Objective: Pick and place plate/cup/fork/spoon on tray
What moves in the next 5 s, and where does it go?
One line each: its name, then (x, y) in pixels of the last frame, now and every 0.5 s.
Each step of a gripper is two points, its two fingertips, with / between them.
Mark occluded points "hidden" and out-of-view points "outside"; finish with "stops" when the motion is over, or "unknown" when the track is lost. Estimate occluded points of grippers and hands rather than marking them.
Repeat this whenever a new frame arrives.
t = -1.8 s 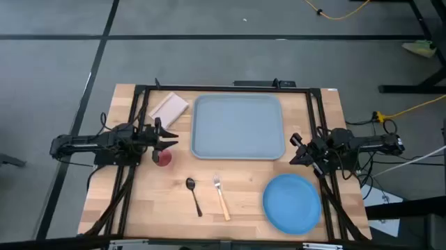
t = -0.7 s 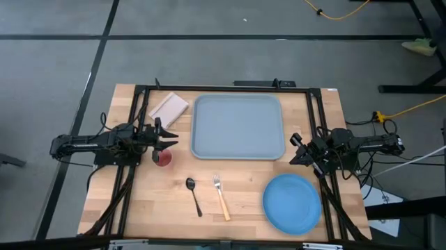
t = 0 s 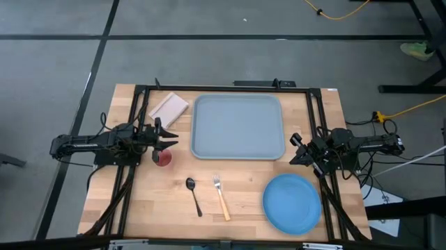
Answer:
pink cup: (163, 158) (163, 158) (163, 158) (163, 158) (163, 158) (163, 158) (164, 158) (186, 136) (205, 109) (208, 101) (206, 103)
robot's left gripper: (179, 137)/(179, 142) (179, 134)/(179, 139) (175, 130)/(175, 135) (171, 142)/(171, 146) (162, 145)/(164, 149) (162, 149)/(164, 153) (162, 146)/(165, 150) (180, 136)/(180, 136) (206, 94)/(206, 94) (201, 100)/(201, 100) (200, 98)/(201, 99)
robot's right gripper: (291, 163)/(290, 163) (287, 154)/(287, 154) (284, 138)/(283, 138) (283, 139)/(283, 138) (281, 141)/(281, 140) stops

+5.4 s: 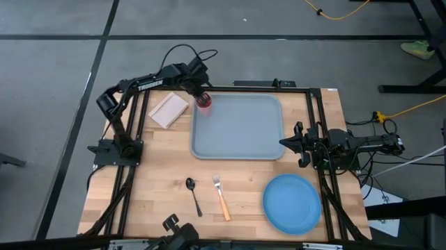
robot's left gripper: (201, 93)/(202, 94) (185, 104)/(186, 105) (168, 137)/(168, 138) (183, 146)/(183, 148) (192, 150)/(192, 151) (191, 151)/(191, 153) (191, 148)/(192, 150) stops
robot's right gripper: (280, 142)/(280, 142) (280, 142)/(280, 142) (280, 142)/(280, 142) (308, 152)/(308, 152) (331, 182)/(330, 182) (290, 191)/(290, 191) (288, 186)/(288, 186) (286, 187)/(286, 186) (283, 184)/(282, 179) (284, 192)/(281, 184) (281, 183)/(278, 176)

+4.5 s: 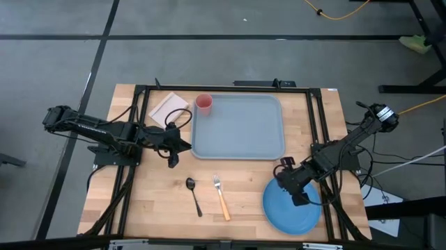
blue plate: (291, 204) (291, 204) (291, 204) (291, 204) (289, 205) (286, 206) (286, 206) (285, 207) (274, 205) (253, 170) (246, 125)
robot's right gripper: (284, 192)/(281, 184) (281, 183)/(278, 176) (283, 178)/(282, 170) (290, 173)/(290, 165) (293, 174)/(294, 167) (290, 175)/(292, 168) (291, 178)/(292, 170) (290, 183)/(291, 176) (284, 189)/(284, 189) (261, 143)/(261, 143) (269, 107)/(269, 107)

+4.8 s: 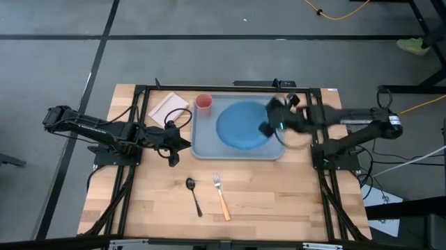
robot's right gripper: (267, 108)/(267, 108) (273, 104)/(273, 104) (271, 114)/(272, 113) (270, 114)/(271, 113) (261, 111)/(262, 110) (255, 160)/(254, 159) (254, 163)/(254, 162) (252, 162)/(252, 160) (251, 153)/(251, 152) (252, 166)/(253, 165) (266, 193)/(266, 191)

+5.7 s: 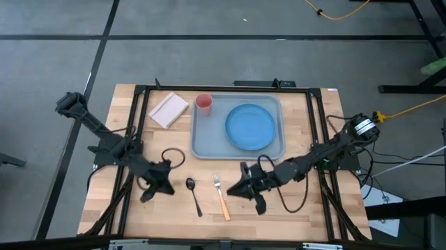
robot's left gripper: (175, 192)/(174, 194) (166, 201)/(165, 203) (157, 208)/(156, 210) (159, 205)/(158, 207) (162, 202)/(161, 204) stops
robot's right gripper: (228, 194)/(227, 192) (207, 237)/(206, 234) (199, 199)/(200, 198) (208, 192)/(210, 191) (210, 201)/(211, 200) (210, 199)/(212, 197) (215, 189)/(218, 187) (212, 194)/(214, 192) (194, 201)/(195, 198) (202, 203)/(207, 196) (208, 199)/(218, 194)

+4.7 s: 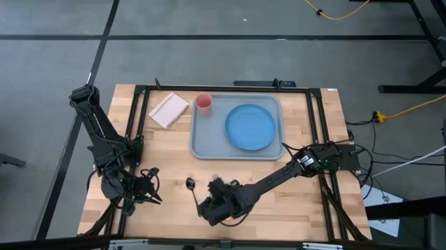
fork with orange handle: (222, 197) (222, 197) (222, 197) (222, 196) (222, 194) (220, 181) (213, 150) (214, 143) (215, 137) stops
robot's right gripper: (207, 198)/(216, 192) (209, 198)/(219, 195) (218, 202)/(226, 199) (227, 201)/(234, 198) (231, 198)/(234, 196) (220, 188)/(222, 187) (211, 157)/(213, 156) (214, 139)/(216, 139) (215, 137)/(221, 137) (211, 144)/(217, 143) (202, 137)/(208, 136)

